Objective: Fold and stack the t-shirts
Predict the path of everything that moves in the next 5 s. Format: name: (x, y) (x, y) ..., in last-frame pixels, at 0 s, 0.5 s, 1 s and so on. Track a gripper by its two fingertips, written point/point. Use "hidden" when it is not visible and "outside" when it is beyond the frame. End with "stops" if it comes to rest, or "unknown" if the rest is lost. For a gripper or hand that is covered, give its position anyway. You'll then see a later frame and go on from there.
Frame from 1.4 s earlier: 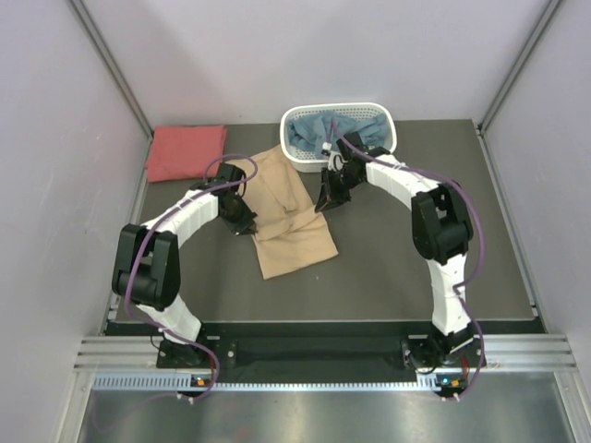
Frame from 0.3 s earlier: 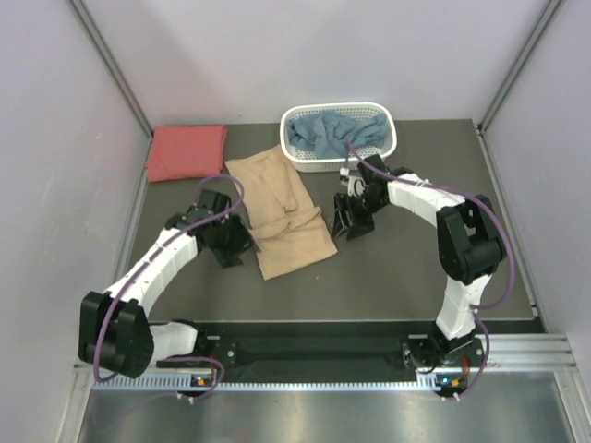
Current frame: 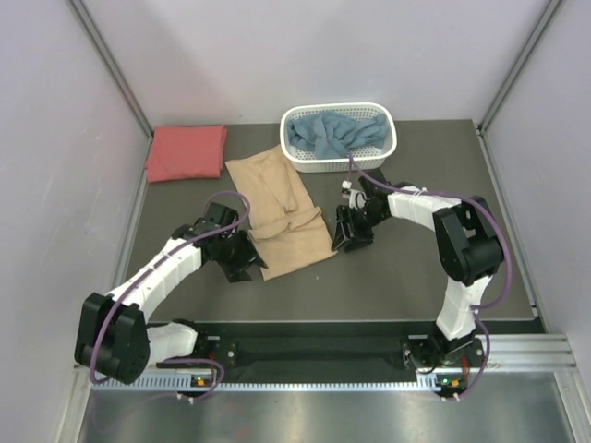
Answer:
tan t-shirt: (283, 211) (284, 216) (285, 221) (296, 245) (304, 261) stops
robot's left gripper: (252, 278)/(266, 267) (251, 263)/(265, 253) (247, 244)/(261, 234) (239, 240)/(254, 230) (245, 263)/(261, 254) (271, 285)/(282, 284) (288, 297)/(295, 298) (263, 276)/(271, 275) (244, 267)/(252, 265) (241, 257)/(249, 256) (228, 258)/(236, 257)
robot's right gripper: (333, 249)/(344, 251) (328, 250)/(336, 251) (331, 259)/(331, 259) (346, 300)/(346, 300) (344, 303)/(353, 303) (339, 280)/(350, 278) (337, 288)/(343, 287) (323, 286)/(331, 284) (313, 290)/(321, 288) (309, 288)/(317, 287) (304, 274)/(312, 273)

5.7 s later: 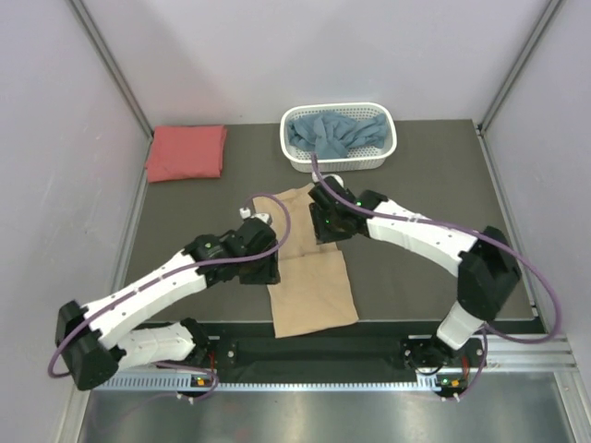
robot's left gripper: (264, 279)/(278, 279) (276, 270)/(282, 268) (278, 271)/(283, 269) (270, 271)/(279, 268) (271, 301)/(278, 298) (280, 294)/(288, 292) (268, 318)/(281, 316) (269, 319)/(284, 314) (269, 320)/(285, 315) (268, 321)/(284, 315) (269, 329)/(284, 324)
robot's right gripper: (319, 239)/(331, 236) (327, 265)/(330, 264) (330, 263)/(332, 263) (333, 259)/(335, 259) (344, 289)/(346, 289) (340, 289)/(343, 289) (350, 309)/(357, 308) (352, 312)/(364, 312) (350, 319)/(359, 320) (346, 315)/(354, 318) (350, 315)/(351, 315)

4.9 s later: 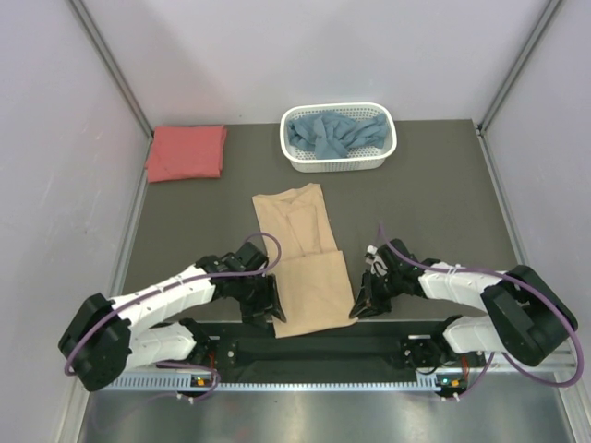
tan t-shirt: (305, 261) (305, 261) (305, 261) (305, 261) (303, 262) (302, 267) (301, 266) (296, 250) (295, 241) (295, 238) (295, 236)
robot's left gripper: (268, 326)/(284, 321) (273, 334)/(289, 329) (278, 335)/(293, 330) (283, 334)/(287, 333) (282, 333)/(282, 333) (281, 342)/(281, 342) (282, 328)/(282, 328) (276, 297)/(276, 297) (267, 263)/(267, 263) (266, 244)/(266, 244) (265, 237)/(265, 237)
robot's right gripper: (350, 315)/(351, 315) (350, 316)/(350, 316) (349, 315)/(350, 315) (349, 315)/(349, 315) (348, 311)/(348, 311) (348, 321)/(348, 321) (348, 316)/(349, 316) (337, 276)/(337, 276) (323, 237)/(323, 237) (317, 218)/(317, 218) (314, 212)/(314, 212)

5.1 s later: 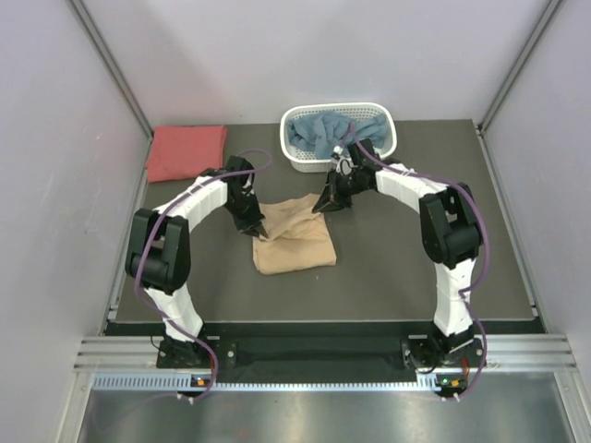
robot's left gripper: (265, 237)/(265, 237) (268, 230)/(268, 230) (255, 217)/(269, 211) (269, 217)/(273, 215) (282, 224)/(285, 222) (276, 198)/(281, 196) (253, 205)/(269, 199) (252, 211)/(267, 206) (253, 215)/(267, 211) (259, 208)/(259, 208) (257, 205)/(257, 205)
robot's right gripper: (314, 212)/(314, 212) (316, 208)/(316, 208) (313, 190)/(321, 194) (325, 204)/(330, 205) (308, 216)/(309, 216) (303, 199)/(305, 199) (312, 201)/(322, 202) (318, 206)/(328, 206) (316, 205)/(323, 205) (318, 204)/(318, 204) (318, 197)/(318, 197)

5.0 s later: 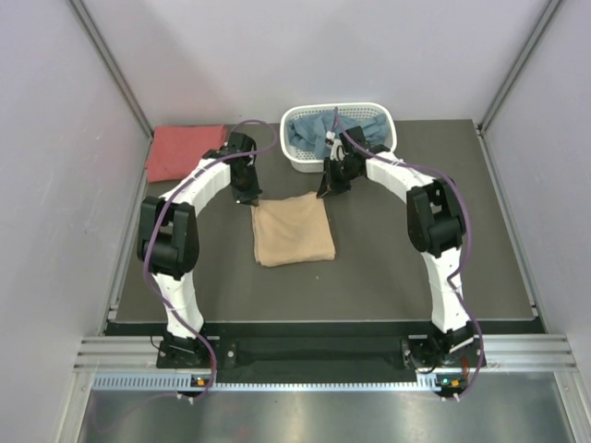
robot's left gripper: (256, 204)/(256, 204) (256, 202)/(256, 202) (251, 199)/(255, 198) (255, 191)/(260, 189) (287, 244)/(288, 243) (283, 245)/(283, 245) (273, 244)/(273, 244) (262, 258)/(263, 258) (258, 255)/(258, 254) (268, 248)/(268, 247) (261, 241)/(262, 240)
robot's right gripper: (318, 197)/(318, 197) (320, 195)/(320, 195) (320, 194)/(321, 194) (326, 193)/(333, 194) (306, 241)/(308, 241) (293, 242)/(294, 243) (310, 235)/(311, 235) (311, 245)/(312, 245) (320, 248)/(321, 248) (322, 247)/(322, 247) (320, 237)/(320, 237)

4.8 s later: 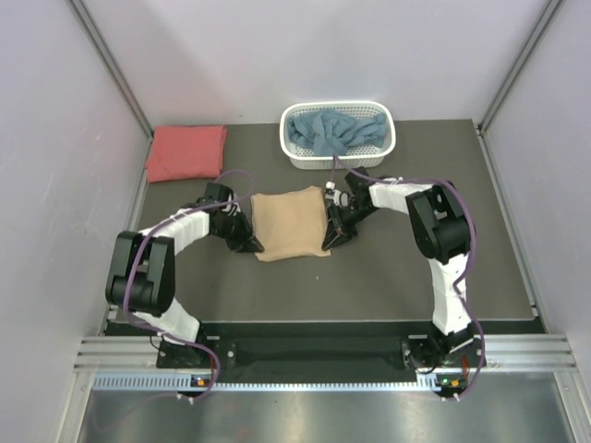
tan t-shirt: (291, 224) (291, 225) (291, 225) (291, 225) (291, 225) (291, 225) (291, 225) (291, 225) (248, 197) (226, 181) (210, 164)
robot's left gripper: (262, 249)/(263, 249) (265, 248)/(266, 247) (249, 245)/(261, 237) (239, 226)/(257, 217) (248, 219)/(264, 215) (253, 203)/(266, 200) (257, 208)/(265, 206) (262, 207)/(262, 207) (230, 167)/(230, 167) (207, 143)/(207, 143) (197, 126)/(197, 126)
robot's right gripper: (323, 248)/(324, 248) (308, 205)/(309, 205) (319, 198)/(321, 198) (349, 183)/(361, 184) (364, 225)/(377, 222) (364, 227)/(378, 225) (364, 227)/(378, 225) (365, 233)/(379, 231) (354, 248)/(380, 242) (352, 259)/(378, 249) (352, 256)/(379, 246)

